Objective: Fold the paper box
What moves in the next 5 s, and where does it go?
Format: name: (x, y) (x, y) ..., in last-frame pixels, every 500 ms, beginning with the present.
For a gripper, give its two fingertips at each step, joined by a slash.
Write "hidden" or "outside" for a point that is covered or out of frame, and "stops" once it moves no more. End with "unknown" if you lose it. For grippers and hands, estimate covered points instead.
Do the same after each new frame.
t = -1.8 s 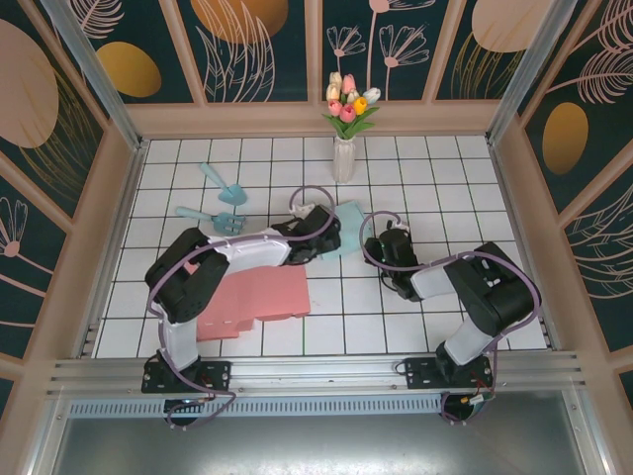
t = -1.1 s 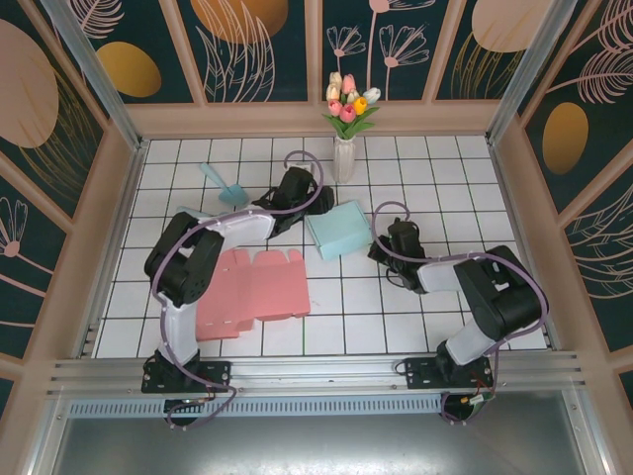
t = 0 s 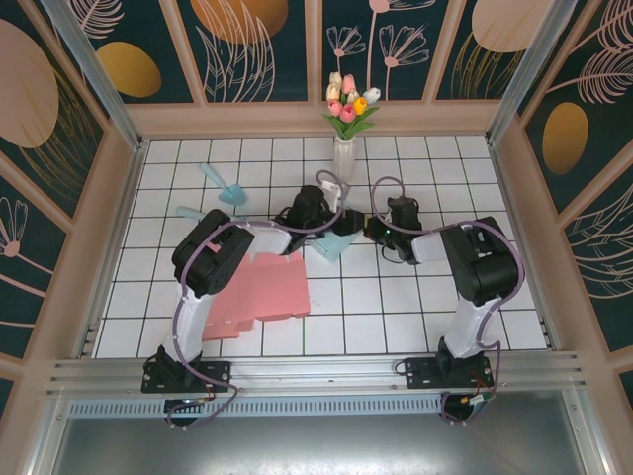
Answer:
light blue paper box: (331, 232) (314, 237) (309, 236) (310, 234) (310, 232) (310, 234) (313, 237) (316, 241) (321, 240) (327, 239) (330, 238)
robot's left gripper: (355, 215)/(366, 218) (334, 217)/(347, 216) (293, 212)/(310, 209) (288, 220)/(303, 216) (296, 212)/(309, 209) (295, 220)/(310, 216) (288, 243)/(304, 239) (293, 247)/(308, 242) (295, 243)/(309, 238) (305, 239)/(322, 235) (300, 259)/(317, 255)
robot's right gripper: (366, 226)/(366, 226) (365, 227)/(366, 227) (354, 231)/(355, 231) (336, 222)/(336, 222) (331, 218)/(331, 218) (345, 236)/(345, 236) (343, 265)/(343, 265) (331, 270)/(331, 270) (325, 270)/(325, 270) (348, 262)/(348, 262) (356, 203)/(377, 204)

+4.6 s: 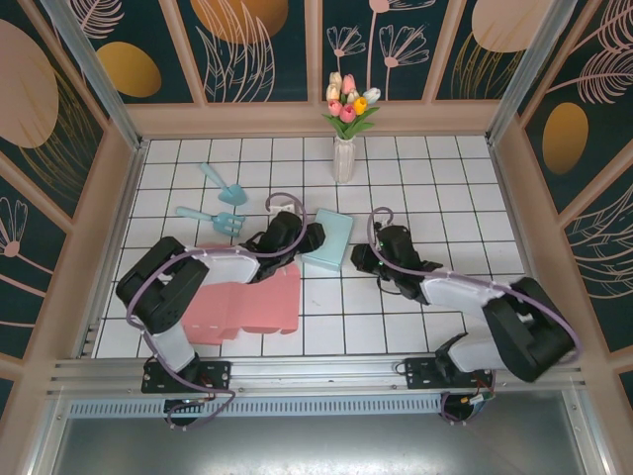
light blue paper box: (328, 239) (331, 237) (333, 235) (357, 224) (377, 216) stops
pink paper box blank: (237, 294) (237, 294) (237, 294) (237, 294) (237, 294) (237, 294) (237, 294) (237, 294) (237, 294) (236, 295) (295, 275)
robot's left gripper: (301, 234)/(319, 230) (301, 264)/(318, 260) (312, 259)/(328, 254) (329, 240)/(347, 234) (349, 212)/(368, 210) (347, 213)/(368, 210) (267, 221)/(289, 213) (206, 269)/(225, 257) (202, 273)/(221, 261) (203, 273)/(221, 261) (211, 273)/(230, 261)
robot's right gripper: (355, 252)/(358, 253) (347, 200)/(368, 199) (328, 209)/(347, 206) (362, 208)/(380, 210) (389, 207)/(405, 215) (401, 199)/(419, 208) (360, 201)/(379, 201) (269, 244)/(280, 236) (242, 260)/(250, 252) (246, 261)/(247, 260) (321, 248)/(321, 248)

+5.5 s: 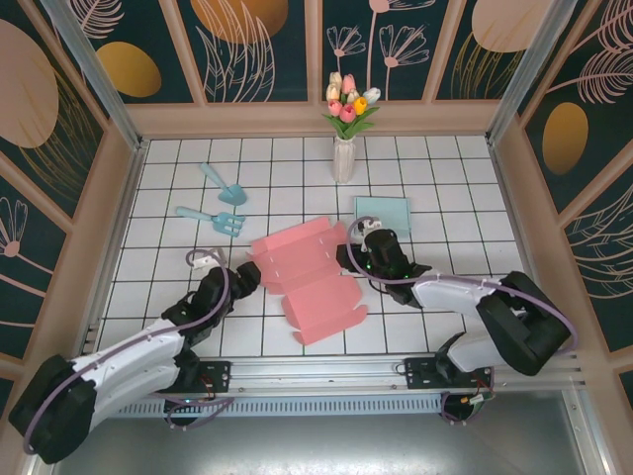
pink paper box blank: (309, 277) (309, 277) (308, 253) (313, 257) (317, 261) (318, 262) (319, 263) (319, 260) (323, 248) (338, 245) (340, 253)
robot's left gripper: (233, 276)/(253, 266) (254, 275)/(261, 273) (258, 246)/(259, 247) (265, 246)/(266, 246) (269, 249)/(269, 249) (270, 249)/(270, 250) (270, 250)/(271, 251) (270, 250)/(271, 250) (249, 225)/(262, 225) (298, 243)/(305, 244) (286, 225)/(292, 223)
robot's right gripper: (340, 248)/(353, 247) (341, 239)/(356, 237) (307, 206)/(321, 186) (321, 229)/(318, 203) (340, 211)/(338, 193) (339, 216)/(337, 202) (344, 212)/(343, 206) (342, 211)/(342, 211) (354, 211)/(354, 210) (364, 207)/(364, 206) (368, 220)/(368, 220)

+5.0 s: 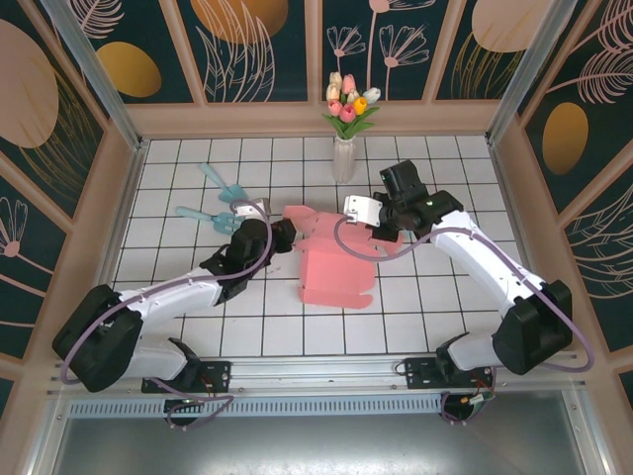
pink paper box blank: (340, 253) (340, 252) (339, 252) (338, 252) (334, 252) (330, 252) (327, 252) (327, 254) stops
robot's left gripper: (285, 224)/(291, 222) (300, 214)/(306, 212) (301, 220)/(307, 218) (275, 248)/(281, 246) (276, 254)/(281, 253) (274, 239)/(280, 237) (288, 239)/(295, 237) (264, 245)/(274, 242) (276, 245)/(285, 243) (296, 264)/(303, 263) (285, 255)/(290, 253)
robot's right gripper: (368, 220)/(368, 220) (366, 219)/(366, 218) (361, 215)/(361, 215) (360, 218)/(360, 218) (362, 215)/(362, 215) (356, 221)/(356, 221) (354, 221)/(354, 221) (352, 218)/(352, 218) (350, 214)/(350, 214) (355, 214)/(355, 214) (361, 222)/(361, 222)

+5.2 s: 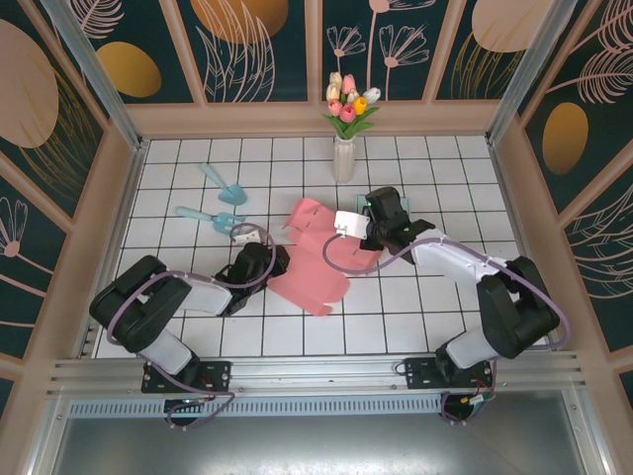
pink paper box blank: (323, 256) (340, 263) (339, 265) (339, 269) (337, 266) (338, 269) (338, 269) (339, 270) (333, 270) (327, 266) (326, 265)
robot's left gripper: (279, 254)/(284, 251) (268, 245)/(275, 243) (270, 236)/(279, 236) (283, 250)/(294, 253) (286, 253)/(298, 257) (287, 257)/(297, 261) (293, 256)/(304, 259) (300, 249)/(311, 252) (294, 247)/(305, 249) (292, 237)/(295, 237) (284, 242)/(296, 243)
robot's right gripper: (360, 225)/(360, 225) (359, 220)/(359, 220) (356, 221)/(356, 221) (351, 224)/(351, 224) (350, 224)/(350, 224) (349, 228)/(349, 228) (349, 228)/(349, 228) (347, 231)/(347, 231) (346, 233)/(346, 233) (342, 230)/(342, 230) (340, 231)/(340, 230)

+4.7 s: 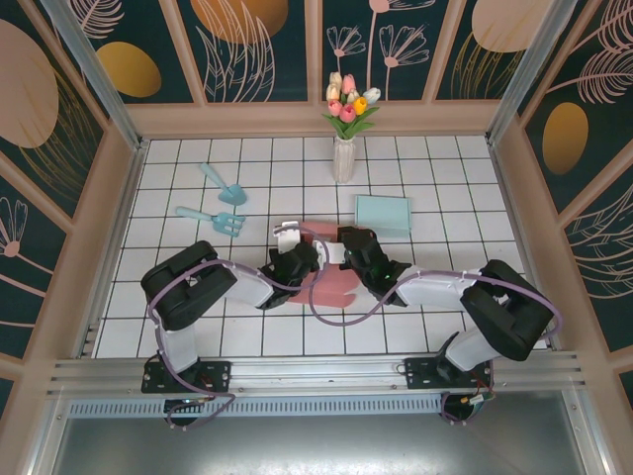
pink paper box blank: (326, 263) (325, 266) (322, 269) (319, 271) (317, 272) (310, 274) (304, 273) (299, 272) stops
robot's left gripper: (289, 236)/(295, 236) (284, 242)/(296, 242) (290, 239)/(293, 239) (275, 241)/(292, 241) (285, 232)/(296, 233) (281, 238)/(283, 238) (268, 243)/(270, 243) (259, 242)/(261, 241) stops
robot's right gripper: (341, 230)/(341, 230) (340, 231)/(341, 230) (339, 230)/(339, 230) (340, 232)/(341, 231) (342, 233)/(342, 233) (336, 241)/(341, 226) (343, 211)/(358, 200) (347, 234)/(352, 233) (327, 223)/(329, 223) (325, 227)/(327, 226) (314, 235)/(317, 234)

